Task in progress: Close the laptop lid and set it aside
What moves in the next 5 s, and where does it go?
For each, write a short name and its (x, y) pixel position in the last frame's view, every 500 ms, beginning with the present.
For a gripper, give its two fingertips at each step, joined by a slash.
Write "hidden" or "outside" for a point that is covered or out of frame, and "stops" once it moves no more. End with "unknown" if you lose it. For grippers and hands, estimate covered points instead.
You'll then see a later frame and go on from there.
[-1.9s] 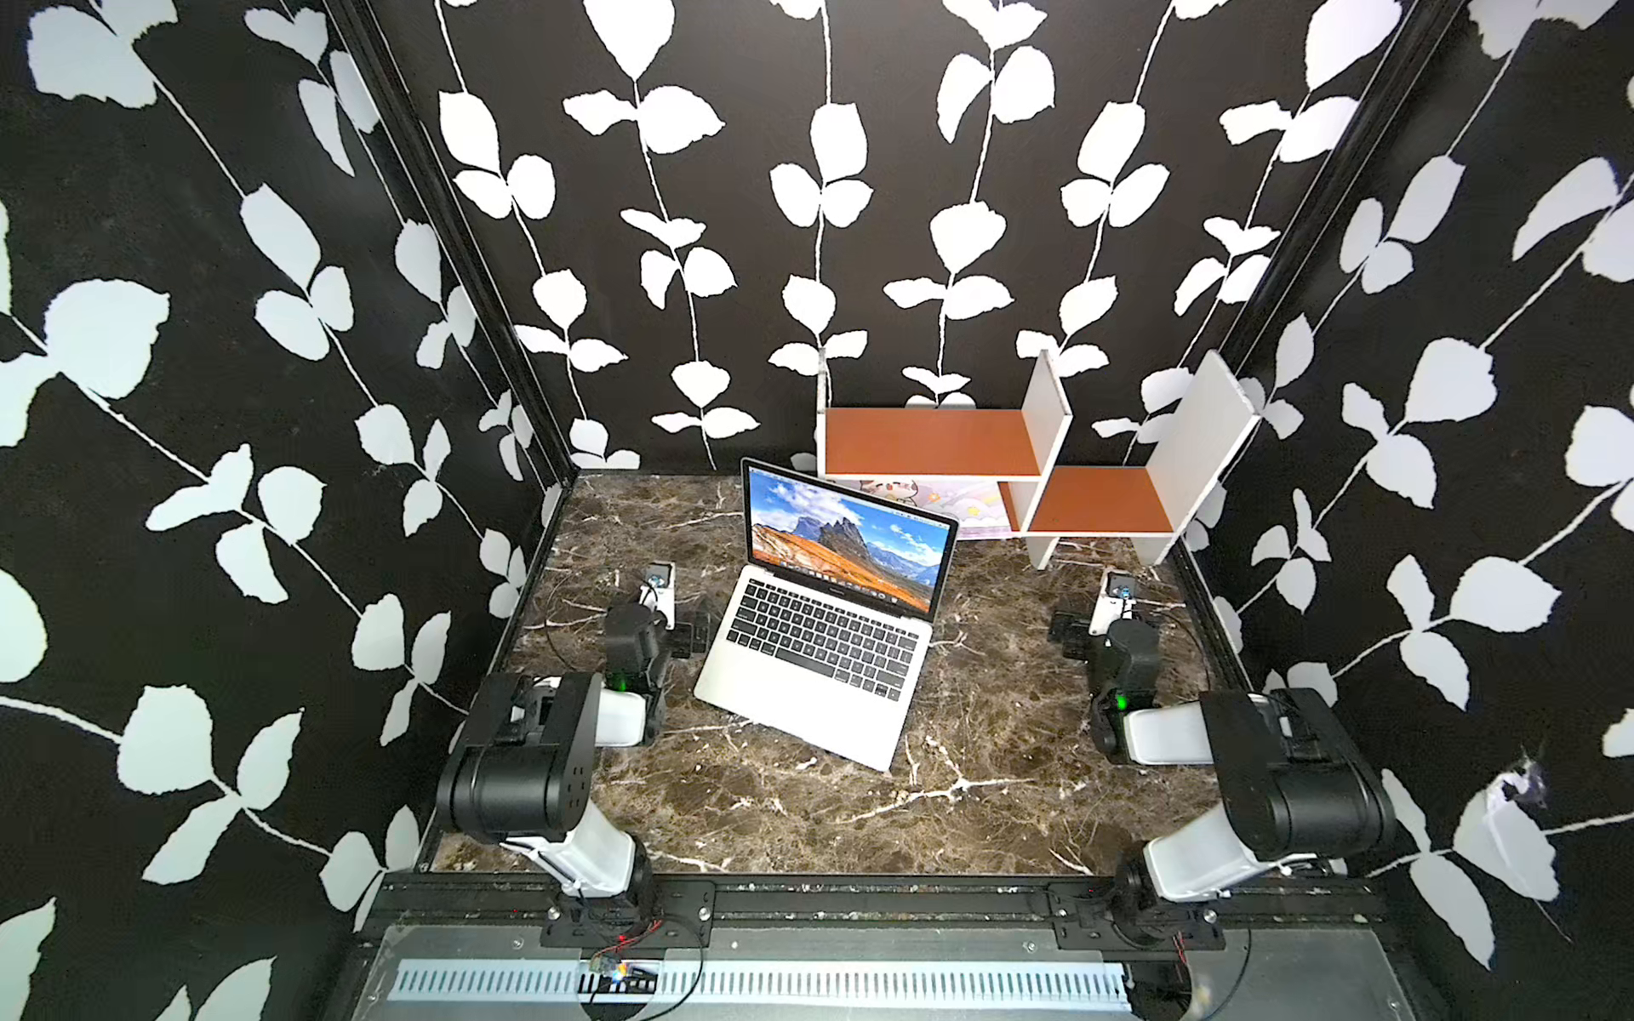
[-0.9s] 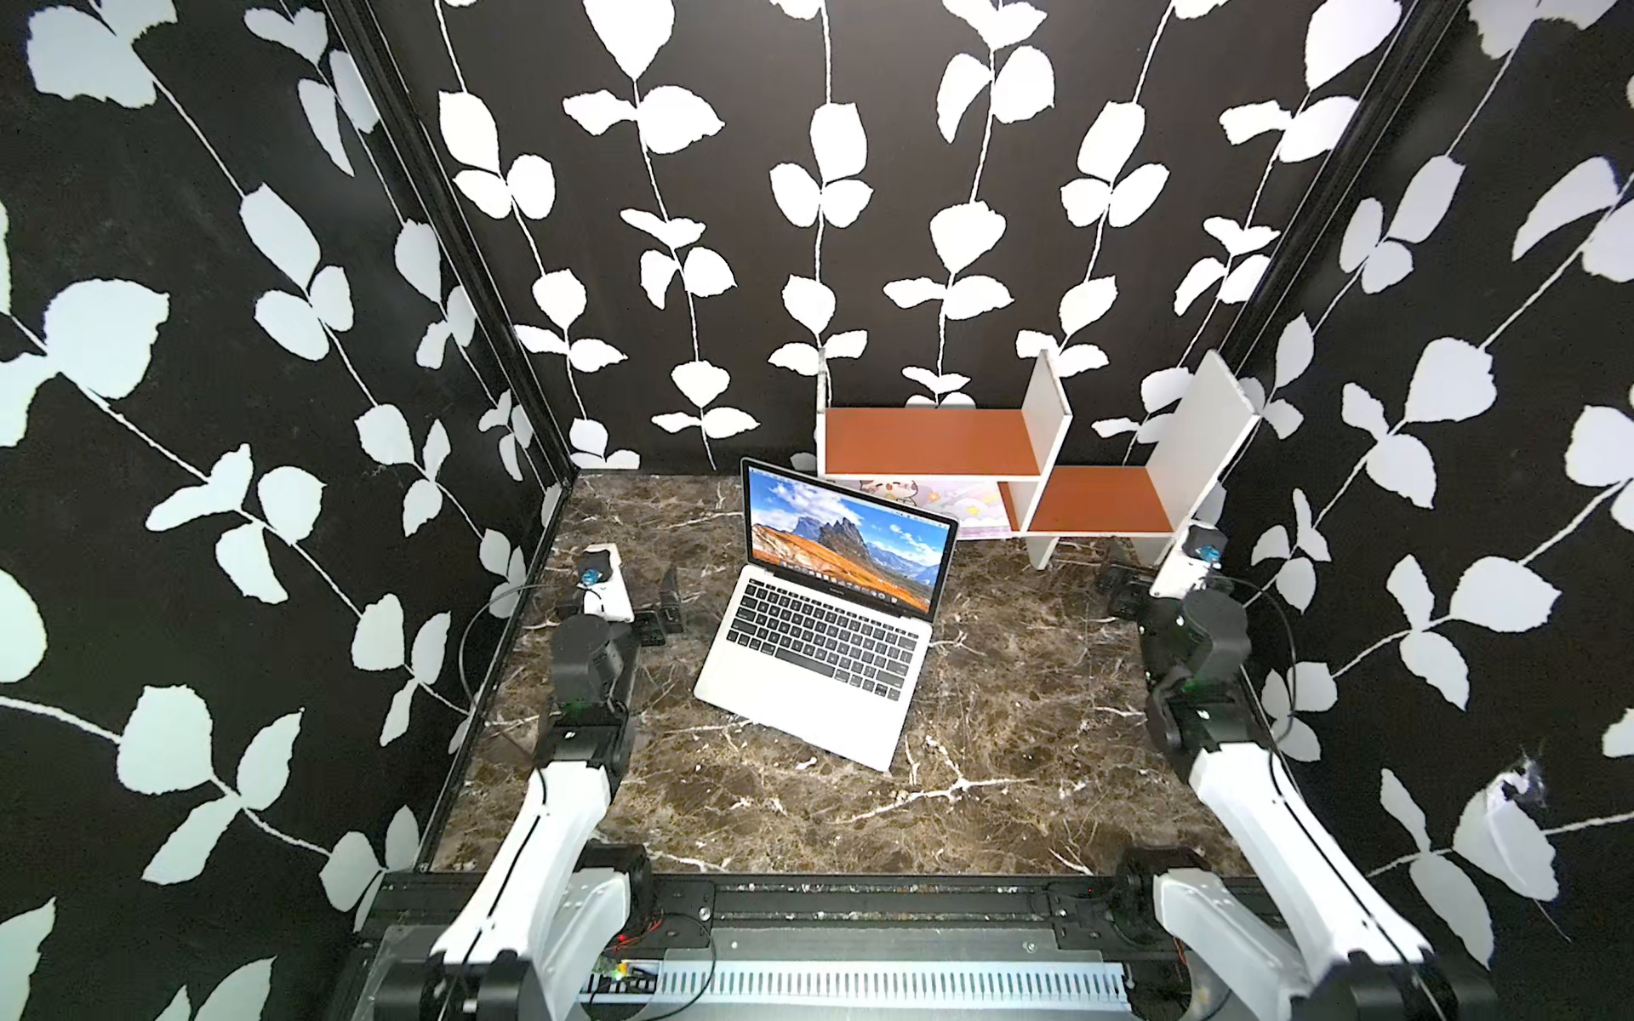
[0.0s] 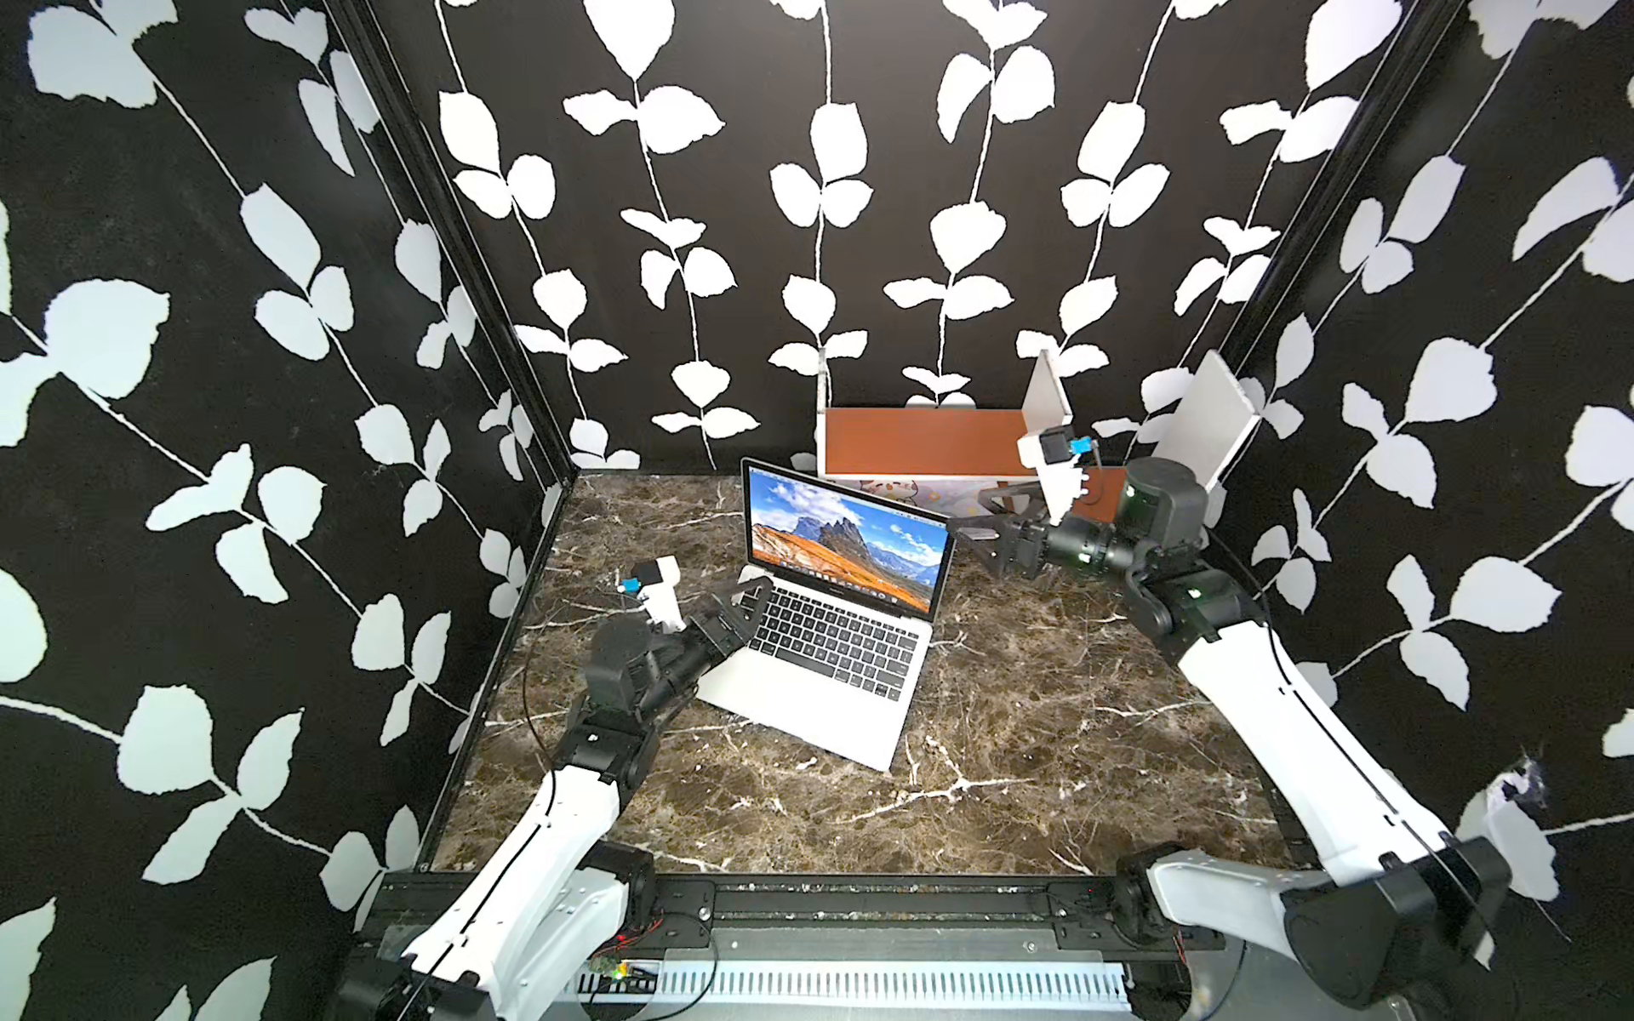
silver laptop: (825, 615) (825, 615) (825, 615) (821, 617) (815, 628) (809, 652) stops
left gripper: (768, 577)/(761, 615) (766, 569)/(761, 607) (768, 569)/(763, 605) (772, 567)/(767, 601) (761, 542)/(759, 577) (732, 517)/(733, 554) (713, 524)/(717, 560) (715, 530)/(719, 564) (720, 529)/(722, 562) stops
right gripper: (950, 523)/(983, 495) (917, 508)/(945, 485) (909, 516)/(937, 493) (905, 516)/(931, 500) (896, 543)/(919, 529) (870, 647)/(890, 627) (842, 723)/(863, 700) (835, 698)/(856, 681) (836, 625)/(850, 622) (828, 571)/(836, 579) (794, 585)/(802, 592)

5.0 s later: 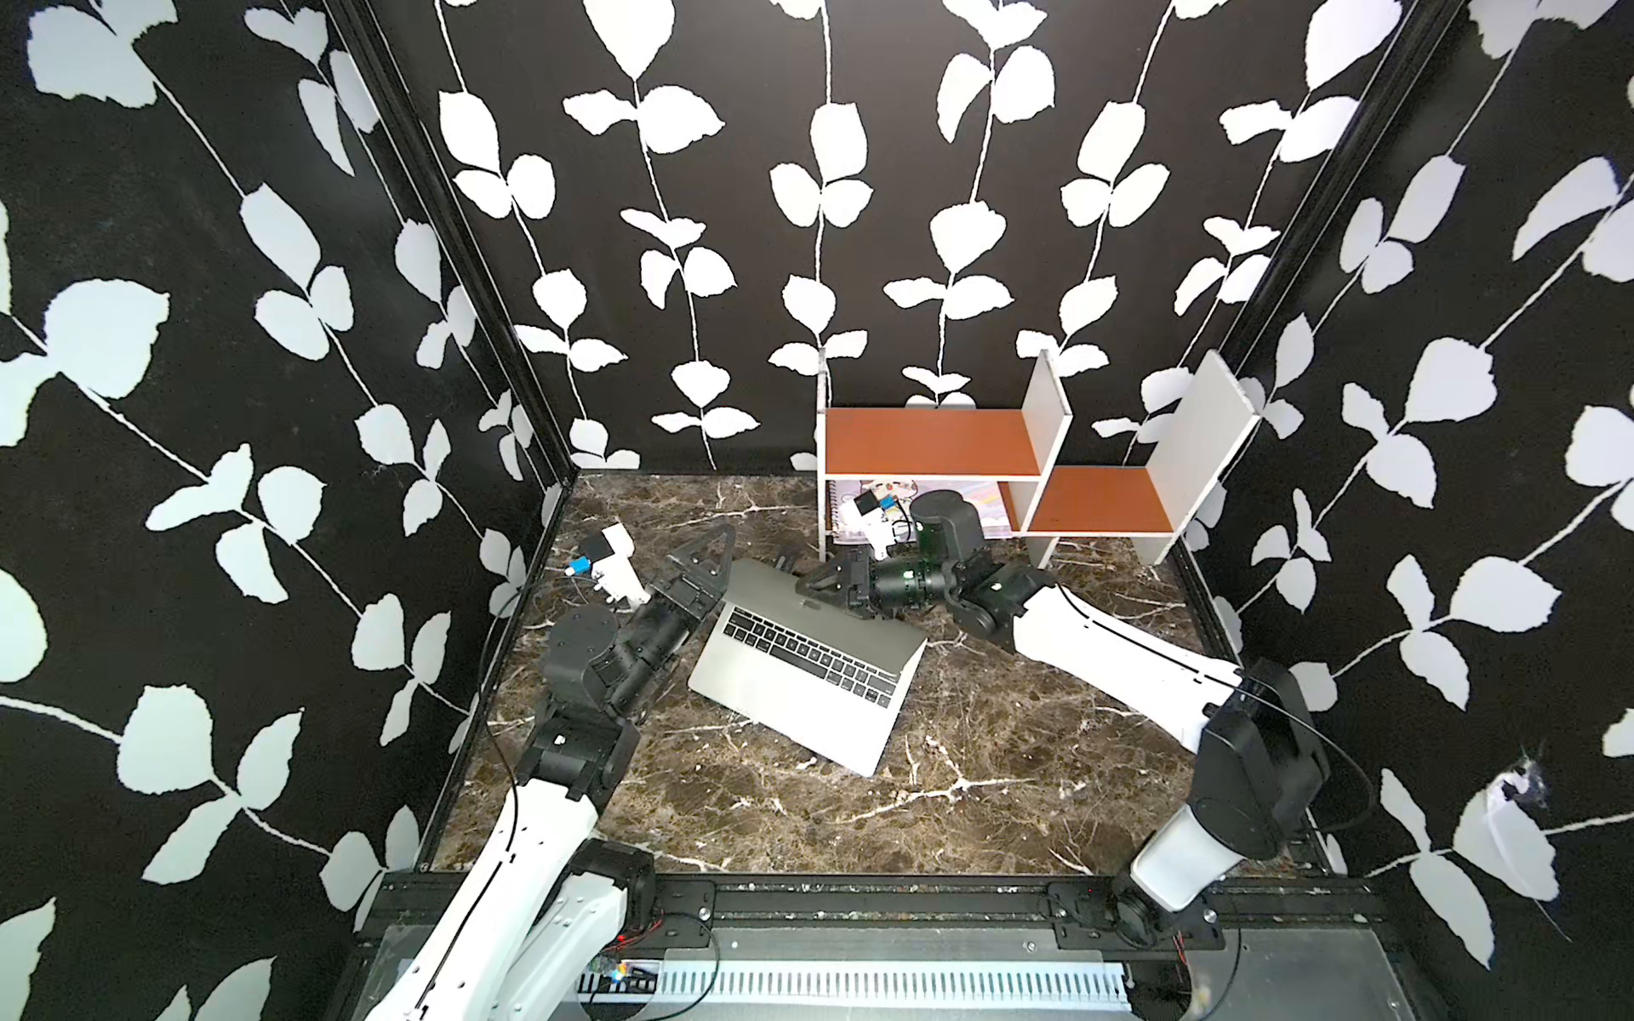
silver laptop: (807, 664) (807, 664) (807, 664) (807, 664) (807, 664) (807, 664) (807, 664) (798, 662) (799, 647) (799, 611) (814, 610)
left gripper: (733, 526)/(733, 559) (733, 551)/(733, 583) (734, 581)/(733, 612) (739, 622)/(735, 646) (740, 633)/(735, 656) (745, 613)/(740, 651) (758, 605)/(751, 643) (756, 601)/(751, 637) (727, 594)/(728, 631) (675, 582)/(684, 618) (656, 569)/(689, 597)
right gripper: (794, 585)/(802, 592) (781, 612)/(787, 620) (779, 643)/(784, 649) (789, 666)/(794, 671) (802, 682)/(807, 687) (891, 659)/(896, 674) (894, 671)/(899, 689) (881, 663)/(886, 674) (878, 626)/(883, 637) (886, 585)/(892, 593) (909, 579)/(914, 587)

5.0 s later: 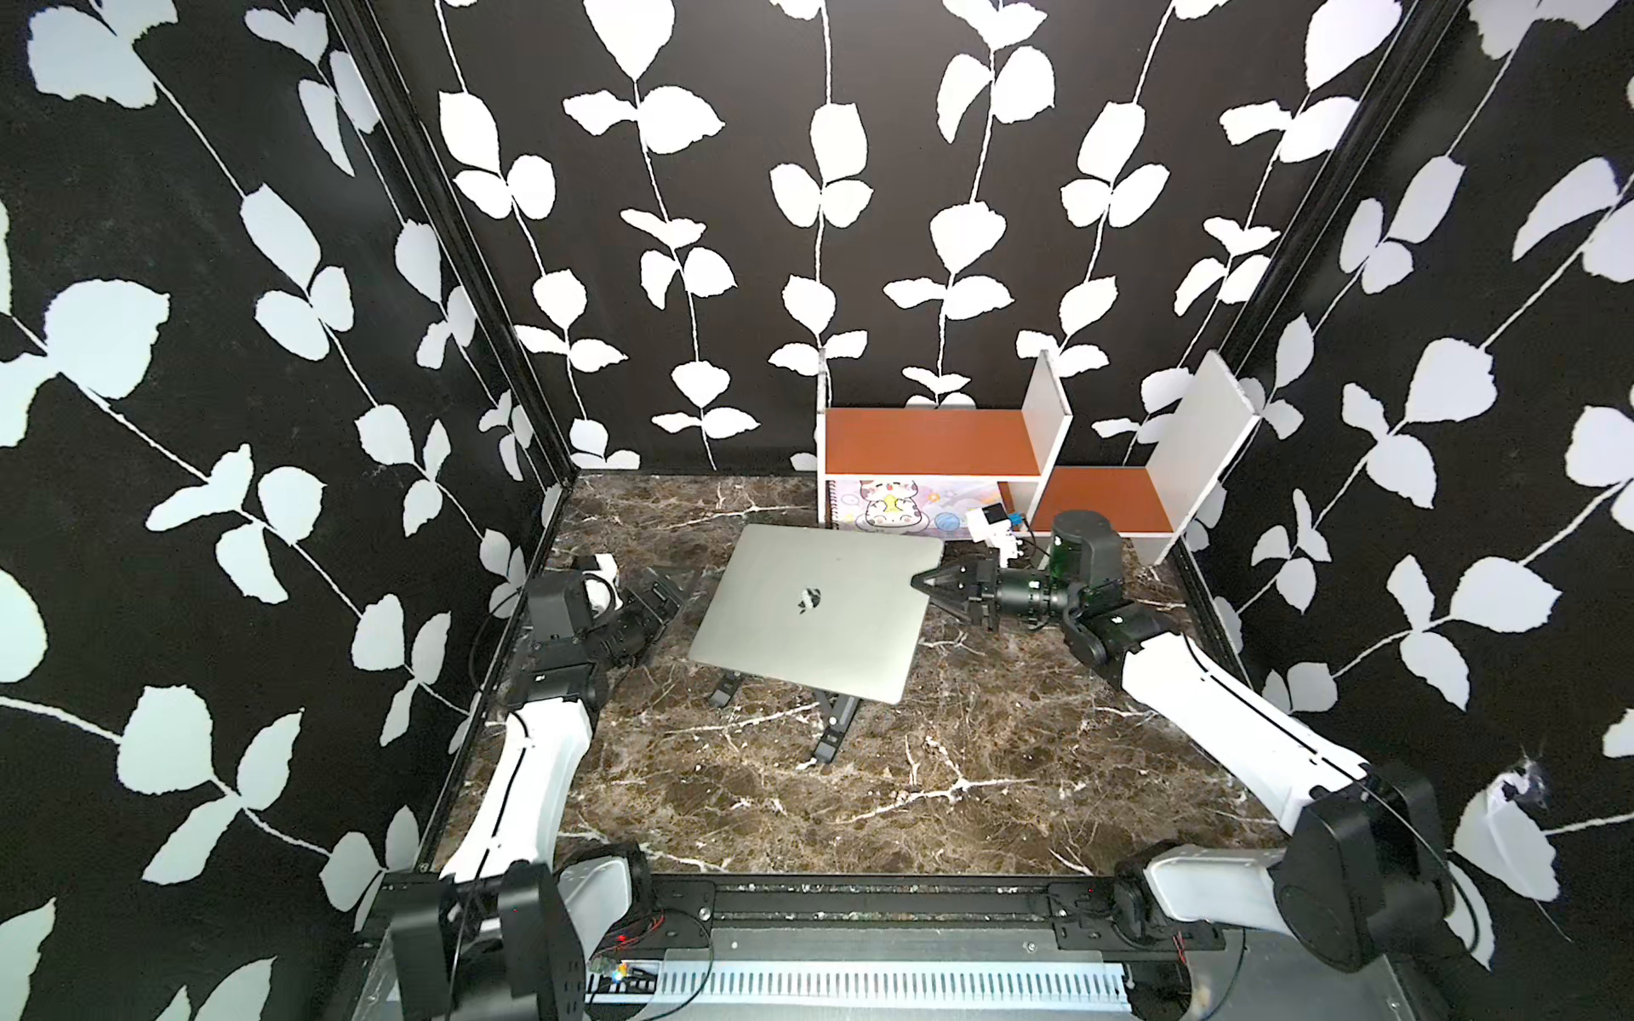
silver laptop: (814, 610) (812, 597) (817, 588) (827, 572) (853, 546) (858, 544) (859, 528) (852, 493) (846, 440) stops
left gripper: (656, 569)/(689, 597) (697, 544)/(705, 577) (711, 544)/(713, 563) (723, 538)/(720, 548) (738, 533)/(735, 541) (743, 536)/(740, 544) (740, 522)/(737, 529) (730, 496)/(727, 503) (726, 457)/(724, 465) (743, 447)/(740, 455) (745, 448)/(742, 455)
right gripper: (909, 579)/(914, 587) (919, 562)/(924, 569) (925, 547)/(931, 555) (936, 525)/(940, 533) (955, 482)/(957, 490) (955, 472)/(960, 482) (992, 456)/(993, 484) (1043, 467)/(1041, 504) (1031, 523)/(1029, 556) (922, 532)/(925, 561) (884, 499)/(888, 529)

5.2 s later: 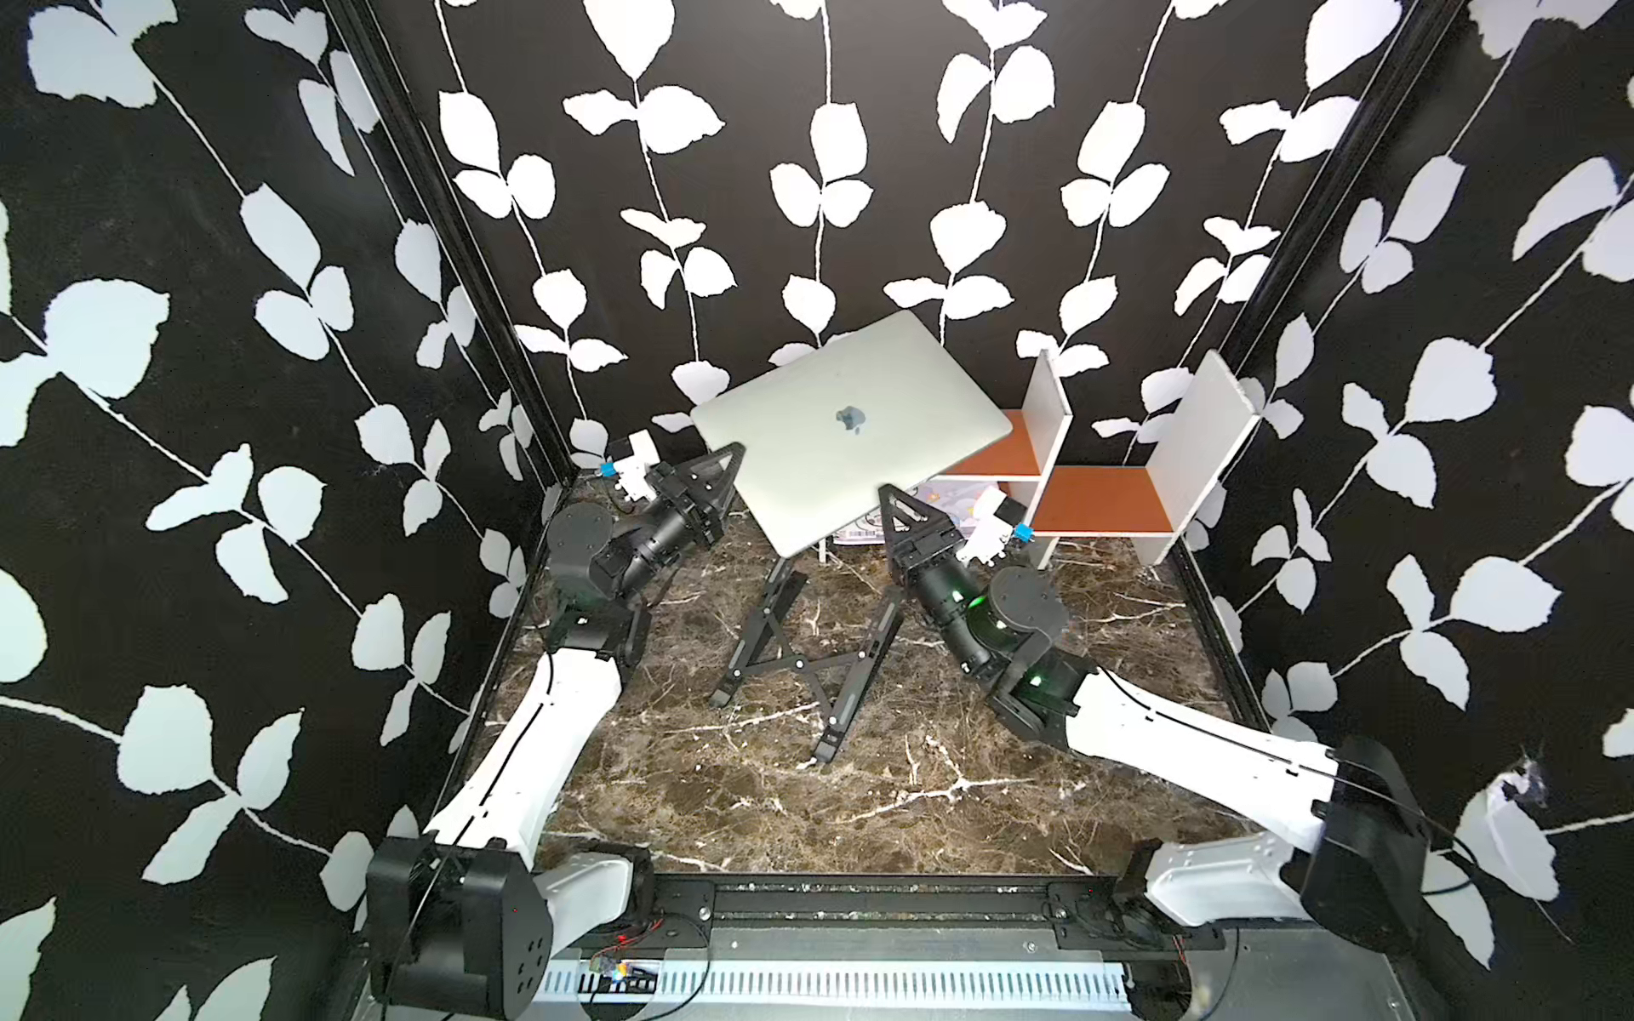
silver laptop: (853, 429) (853, 427) (868, 443) (911, 466) (955, 459) (976, 439) (954, 413) (934, 447) stops
left gripper: (743, 447)/(740, 454) (741, 445)/(738, 452) (726, 463)/(729, 482) (696, 519)/(703, 552) (681, 563)/(684, 602) stops
right gripper: (883, 485)/(886, 516) (875, 472)/(877, 486) (888, 485)/(890, 495) (925, 506)/(927, 516) (960, 498)/(960, 508) (975, 479)/(975, 490) (948, 451)/(948, 462) (924, 475)/(924, 485) (922, 467)/(921, 484) (922, 457)/(919, 495) (930, 478)/(928, 514)

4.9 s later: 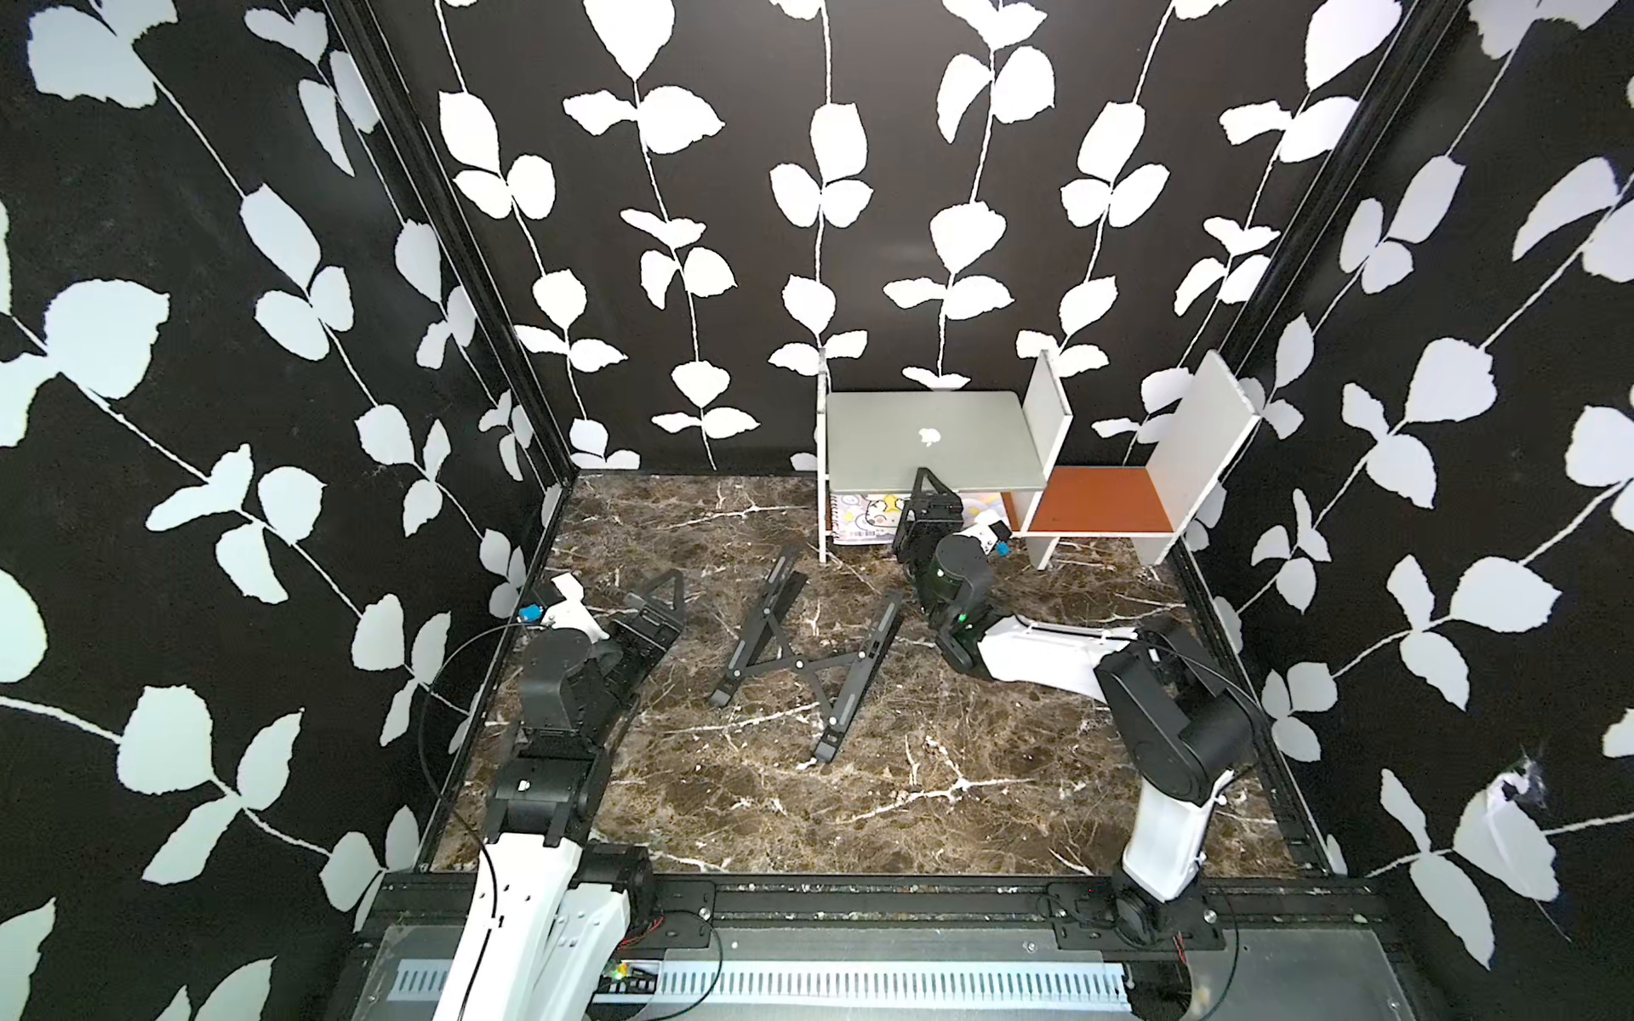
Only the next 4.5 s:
left gripper: (679, 569)/(684, 607) (691, 577)/(694, 614) (703, 584)/(703, 620) (701, 600)/(705, 634) (700, 601)/(713, 632) (663, 604)/(705, 612) (637, 637)/(697, 637) (632, 653)/(690, 654) (634, 659)/(693, 661) (637, 664)/(696, 668)
right gripper: (922, 467)/(919, 503) (965, 520)/(964, 557) (1009, 573)/(1008, 611) (1072, 627)/(1105, 648) (1077, 652)/(1131, 662) (1061, 648)/(1119, 653) stops

